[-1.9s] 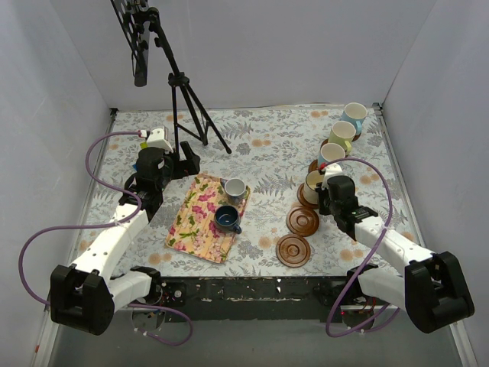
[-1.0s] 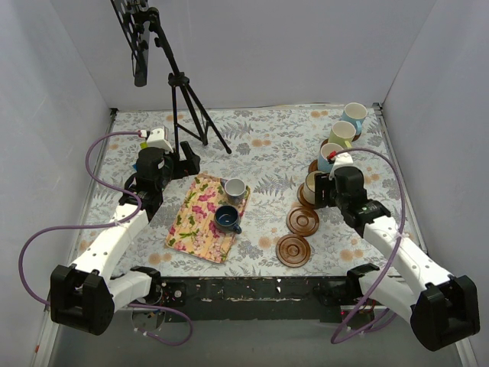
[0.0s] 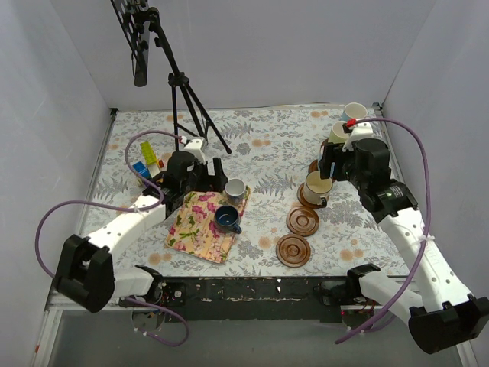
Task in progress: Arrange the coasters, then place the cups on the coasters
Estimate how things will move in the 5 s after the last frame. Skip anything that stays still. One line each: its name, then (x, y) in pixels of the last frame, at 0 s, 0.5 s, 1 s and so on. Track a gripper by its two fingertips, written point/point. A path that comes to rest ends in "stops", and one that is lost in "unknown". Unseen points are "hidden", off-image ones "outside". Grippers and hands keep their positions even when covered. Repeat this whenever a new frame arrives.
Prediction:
dark blue cup: (227, 219) (227, 219) (227, 219) (227, 219) (226, 219) (235, 200) (245, 193) (248, 196) (248, 196) (248, 196) (254, 200)
robot's left gripper: (204, 177)/(227, 179) (211, 187)/(232, 188) (208, 209)/(224, 208) (213, 218)/(221, 218) (214, 219)/(217, 219) (217, 198)/(219, 198) (235, 192)/(237, 192) (236, 192)/(239, 192) (237, 194)/(239, 194) (238, 193)/(240, 194) (246, 190)/(254, 191)
robot's right gripper: (320, 162)/(343, 159) (316, 168)/(337, 165) (312, 169)/(332, 166) (312, 169)/(332, 166) (312, 171)/(330, 168) (310, 171)/(327, 167) (271, 197)/(285, 186) (255, 214)/(268, 204) (253, 213)/(262, 206) (257, 209)/(259, 208) (265, 214)/(268, 212)

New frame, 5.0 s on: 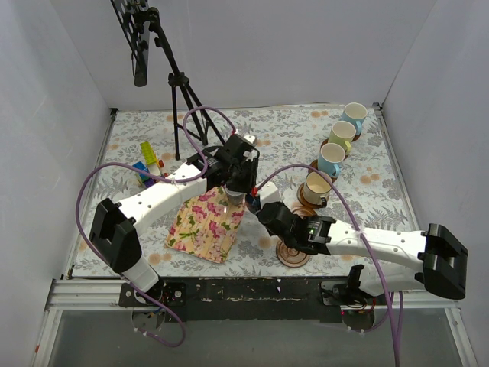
dark blue cup: (255, 200) (272, 203) (294, 209) (300, 212) (303, 214) stops
robot's left gripper: (247, 189)/(256, 190) (237, 175)/(265, 177) (212, 155)/(240, 155) (194, 155)/(221, 153) (197, 156)/(224, 155) stops
robot's right gripper: (266, 215)/(269, 213) (280, 219)/(282, 218) (298, 225)/(301, 224) (303, 227)/(306, 227) (305, 229)/(308, 229) (306, 231)/(309, 231) (306, 231)/(308, 231) (306, 231)/(308, 231) (304, 232)/(312, 231) (299, 229)/(317, 228) (302, 225)/(323, 224)

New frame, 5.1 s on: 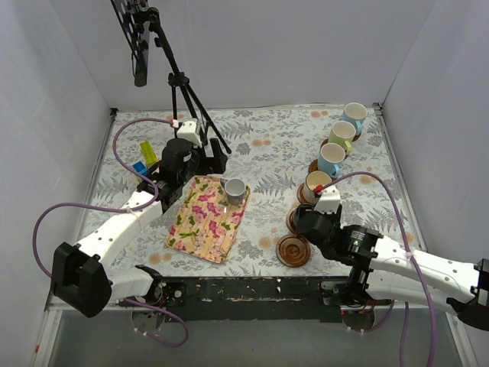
small grey cup with white inside: (235, 190) (235, 190) (235, 190) (237, 192) (238, 191) (224, 190) (218, 193) (219, 193) (220, 193) (222, 191) (223, 196)
robot's left gripper: (201, 157)/(227, 157) (220, 175)/(242, 182) (224, 176)/(244, 184) (232, 182)/(243, 187) (234, 184)/(236, 185) (213, 185)/(216, 185) (206, 189)/(220, 187) (210, 185)/(224, 188) (216, 181)/(223, 184) (213, 184)/(215, 184) (212, 193)/(214, 193)
robot's right gripper: (301, 221)/(321, 220) (291, 201)/(311, 197) (287, 205)/(305, 200) (284, 207)/(301, 202) (285, 209)/(301, 204) (281, 209)/(297, 205) (279, 210)/(295, 205) (279, 210)/(295, 205) (280, 212)/(295, 207) (276, 210)/(292, 204) (241, 206)/(256, 198)

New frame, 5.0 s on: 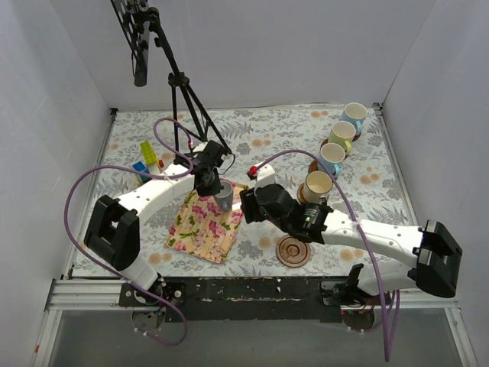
small grey cup with white inside: (223, 196) (231, 197) (232, 197) (233, 197) (236, 197) (248, 197) (274, 206) (285, 225) (291, 236) (299, 238) (301, 236)
robot's left gripper: (212, 193)/(214, 193) (219, 195)/(221, 194) (223, 197)/(225, 196) (224, 196)/(226, 195) (220, 194)/(236, 186) (206, 185)/(228, 172) (197, 171)/(223, 163) (179, 164)/(205, 155) (173, 166)/(197, 157) stops
robot's right gripper: (241, 206)/(256, 198) (232, 215)/(245, 207) (235, 210)/(244, 205) (240, 206)/(242, 205) (241, 205)/(243, 204) (250, 207)/(252, 206) (277, 215)/(279, 214) (287, 238)/(289, 236) (292, 249)/(294, 247) (301, 251)/(304, 250) (301, 250)/(304, 249)

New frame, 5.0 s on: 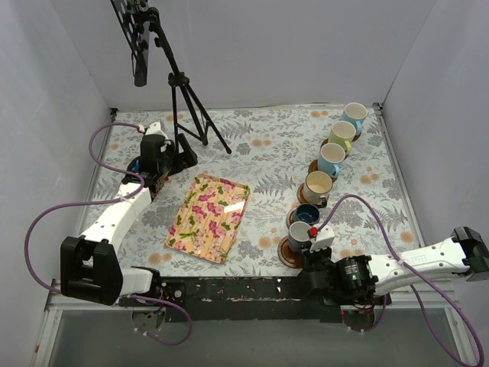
robot's left gripper: (172, 164)/(195, 155) (172, 164)/(196, 155) (172, 164)/(196, 155) (173, 164)/(196, 155) (185, 165)/(208, 159) (253, 209)/(274, 214) (273, 216)/(292, 223) (282, 223)/(295, 230) (292, 226)/(295, 228) stops
robot's right gripper: (301, 250)/(303, 249) (299, 251)/(302, 250) (301, 251)/(303, 250) (302, 251)/(304, 250) (299, 251)/(302, 250) (299, 251)/(301, 250) (299, 251)/(301, 250) (299, 251)/(301, 250) (299, 251)/(301, 250) (296, 252)/(305, 249) (288, 255)/(304, 248)

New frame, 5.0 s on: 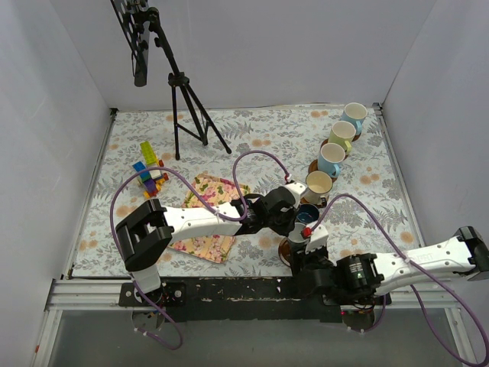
robot's left gripper: (292, 226)/(294, 228) (291, 227)/(293, 229) (291, 228)/(293, 229) (290, 229)/(293, 230) (289, 228)/(291, 230) (289, 234)/(291, 235) (290, 232)/(292, 234) (292, 232)/(294, 234) (293, 233)/(295, 234) (292, 229)/(300, 234) (284, 216)/(307, 230)
robot's right gripper: (288, 256)/(304, 248) (290, 253)/(305, 245) (307, 213)/(326, 208) (302, 191)/(328, 183) (288, 136)/(315, 128) (298, 139)/(321, 135) stops

